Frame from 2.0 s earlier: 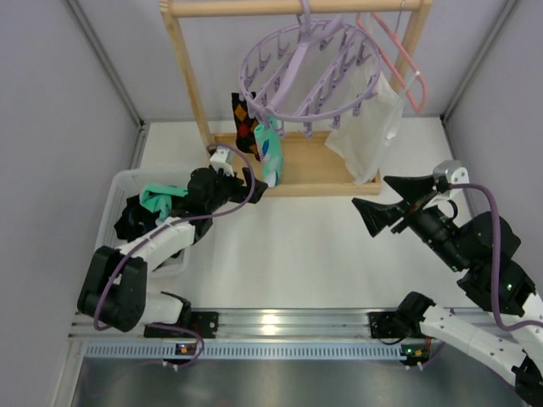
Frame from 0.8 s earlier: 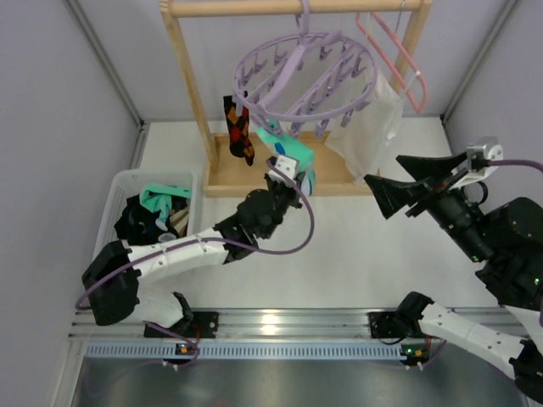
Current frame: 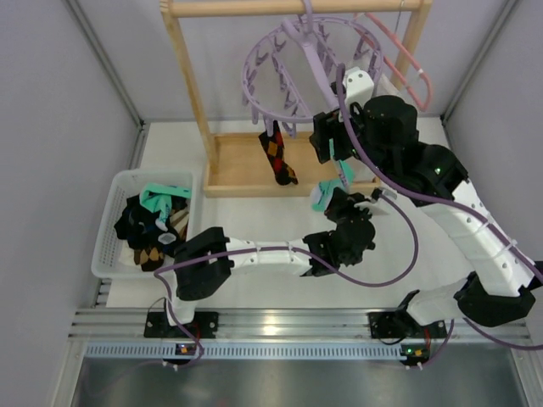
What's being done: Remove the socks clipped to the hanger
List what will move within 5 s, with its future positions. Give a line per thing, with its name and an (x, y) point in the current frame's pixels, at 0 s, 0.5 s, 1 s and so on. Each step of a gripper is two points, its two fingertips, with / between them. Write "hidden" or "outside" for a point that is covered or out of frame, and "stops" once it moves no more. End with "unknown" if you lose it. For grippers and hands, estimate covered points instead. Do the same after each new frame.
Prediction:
teal sock: (333, 185) (334, 188) (335, 190) (326, 202) (263, 196) (180, 199) (110, 179) (166, 193) (168, 193) (164, 192) (157, 193)
red and black argyle sock: (277, 155) (272, 161) (278, 161) (270, 163) (272, 159) (262, 157) (258, 147) (246, 137) (248, 134) stops
robot's left gripper: (338, 189)/(338, 189) (339, 191)/(339, 191) (339, 192)/(339, 192) (337, 199)/(337, 199) (272, 191)/(272, 191) (195, 182)/(195, 182) (128, 155)/(129, 155) (159, 207)/(159, 207) (147, 212)/(156, 200) (145, 182)/(169, 161) (229, 162)/(253, 161)
robot's right gripper: (311, 137)/(337, 124) (308, 139)/(329, 128) (312, 134)/(328, 126) (318, 125)/(323, 123) (306, 149)/(331, 138) (340, 160)/(378, 151) (341, 168)/(378, 160) (337, 176)/(373, 167) (336, 180)/(371, 171) (325, 183)/(357, 173) (316, 200)/(342, 185)

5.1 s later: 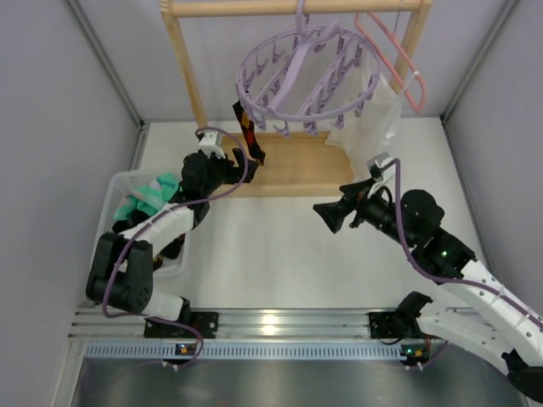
red and black argyle sock: (249, 133) (250, 136) (252, 141) (288, 166) (310, 176) (309, 177) (307, 177) hidden (238, 156) (223, 153) (218, 154)
round purple clip hanger: (309, 73) (308, 73) (305, 73) (315, 74) (321, 71) (318, 71) (317, 70) (315, 70) (313, 71) (302, 75) (291, 77)
white cloth: (366, 120) (366, 120) (366, 120) (366, 119) (368, 116) (371, 112) (367, 113) (365, 115) (367, 112) (371, 110) (372, 111)
robot's left gripper: (234, 162)/(257, 163) (250, 141)/(258, 141) (261, 147)/(261, 147) (305, 183)/(305, 183) (320, 186)/(320, 186) (317, 183)/(317, 183) (316, 183)/(316, 183) (317, 183)/(317, 183) (264, 171)/(264, 171) (193, 161)/(193, 161) (203, 162)/(203, 162)
robot's right gripper: (315, 203)/(340, 186) (310, 212)/(332, 193) (311, 210)/(332, 192) (341, 199)/(365, 182) (334, 133)/(364, 122) (277, 145)/(305, 131) (280, 139)/(302, 128) (284, 135)/(302, 126) (272, 137)/(298, 125) (259, 136)/(286, 123) (256, 138)/(283, 125)

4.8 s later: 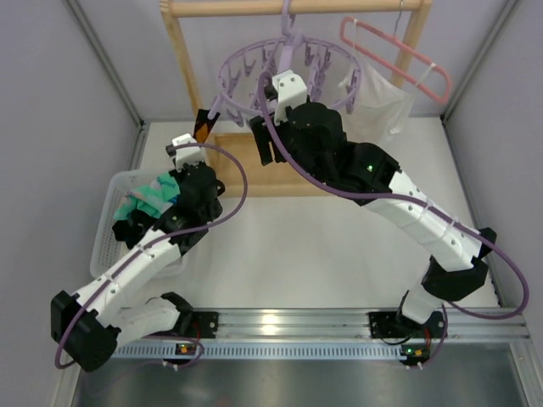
red and black argyle sock: (206, 150) (238, 161) (272, 166) (292, 167) (306, 165) (313, 159) (315, 156) (310, 156) (307, 156) (306, 156) (283, 164)
round purple clip hanger: (290, 79) (293, 75) (299, 75) (303, 73) (306, 71) (307, 69) (307, 69) (307, 68) (308, 68) (306, 69) (298, 67)
white cloth: (373, 110) (371, 112) (373, 109) (372, 109) (369, 110) (365, 113) (363, 114) (362, 114) (361, 114) (360, 115) (362, 111)
robot's left gripper: (187, 162)/(187, 162) (239, 176)/(239, 176) (276, 184)/(276, 184) (302, 171)/(302, 171) (316, 161)/(316, 161) (317, 165)/(317, 165) (317, 164)/(317, 164) (318, 170)/(318, 170) (317, 174)/(317, 174) (317, 174)/(317, 174) (299, 176)/(299, 176)
robot's right gripper: (256, 138)/(283, 124) (254, 143)/(280, 129) (253, 148)/(277, 133) (273, 138)/(299, 125) (267, 141)/(286, 129) (270, 138)/(288, 126) (272, 137)/(288, 127) (274, 129)/(286, 122) (278, 123)/(282, 121) (272, 126)/(276, 124) (261, 126)/(265, 123)

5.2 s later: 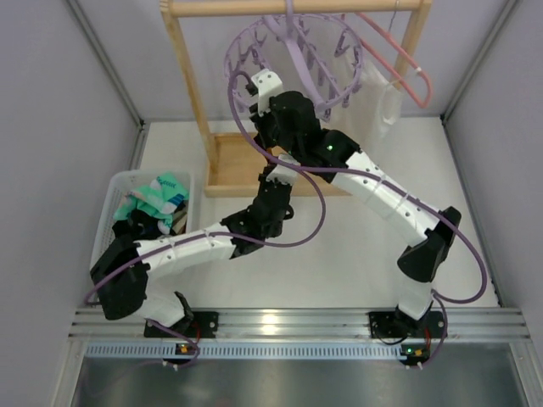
red and black argyle sock: (271, 168) (276, 170) (286, 173) (288, 170) (293, 167) (304, 165) (316, 150) stops
round purple clip hanger: (294, 66) (282, 68) (278, 72) (280, 73) (282, 75) (282, 75) (283, 73) (283, 73) (284, 72) stops
pink hanger: (387, 56) (362, 57) (348, 58) (346, 57) (346, 56) (345, 56) (345, 56) (345, 56) (346, 56) (347, 55) (347, 51)
white cloth: (363, 109) (345, 110) (335, 117) (337, 114) (338, 114) (338, 113) (337, 106) stops
robot's left gripper: (272, 174)/(280, 176) (250, 176)/(281, 185) (265, 169)/(295, 182) (288, 161)/(288, 161) (299, 156)/(299, 156) (310, 149)/(310, 149) (312, 148)/(312, 148) (313, 148)/(313, 148) (315, 148)/(315, 148) (317, 151)/(317, 151) (319, 154)/(319, 154)
robot's right gripper: (257, 125)/(261, 122) (262, 133)/(265, 130) (274, 134)/(277, 131) (280, 134)/(283, 131) (293, 130)/(308, 119) (275, 127)/(298, 113) (274, 140)/(292, 127) (276, 135)/(291, 124) (278, 141)/(293, 131) (283, 136)/(295, 128) (294, 128)/(306, 121)

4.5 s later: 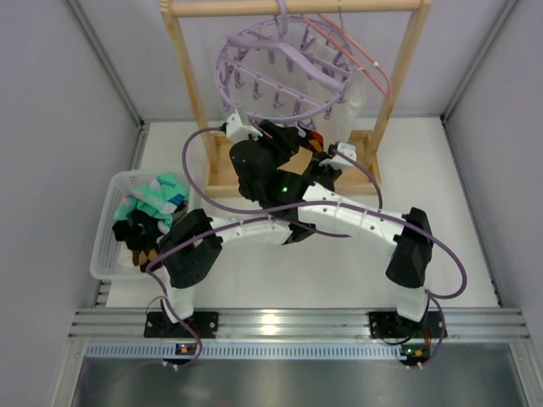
red and black argyle sock: (316, 148) (319, 150) (321, 152) (321, 153) hidden hidden (261, 192) (218, 193) (168, 185) (140, 200) (139, 225)
pink hanger: (347, 55) (347, 51) (348, 48) (347, 49) (339, 54) (337, 56) (337, 58) (338, 62) stops
white cloth: (337, 106) (337, 105) (337, 103) (336, 103) (328, 106) (330, 108) (332, 110) (335, 117) (333, 123) stops
robot's left gripper: (317, 151)/(317, 151) (318, 154)/(318, 154) (323, 156)/(323, 156) (323, 158)/(323, 158) (322, 162)/(322, 162) (315, 177)/(315, 177) (282, 184)/(282, 184) (231, 190)/(231, 190) (176, 168)/(176, 168) (125, 164)/(125, 164) (135, 208)/(138, 204)
robot's right gripper: (282, 136)/(295, 128) (293, 129)/(305, 122) (302, 123)/(309, 118) (299, 122)/(306, 117) (293, 128)/(301, 122) (292, 130)/(300, 124) (289, 138)/(302, 126) (302, 163)/(330, 142) (330, 178)/(365, 154) (343, 188)/(378, 166) (339, 207)/(371, 188)

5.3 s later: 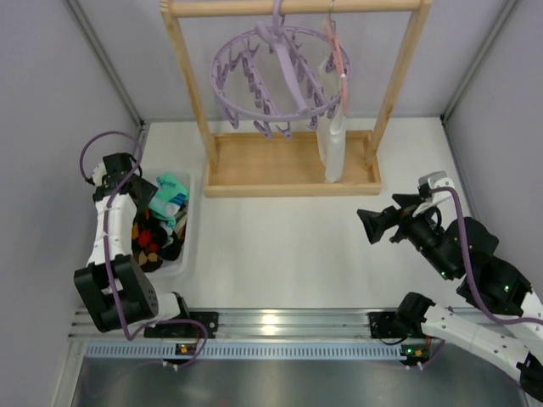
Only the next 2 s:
red and black argyle sock: (143, 231) (146, 219) stops
robot's left gripper: (139, 215)/(151, 197) (114, 193)/(136, 167) (155, 194)/(189, 189) (145, 216)/(180, 212) (139, 218)/(174, 214)
robot's right gripper: (359, 208)/(392, 194) (352, 208)/(385, 195) (371, 202)/(409, 198) (382, 209)/(420, 207) (383, 210)/(421, 208)

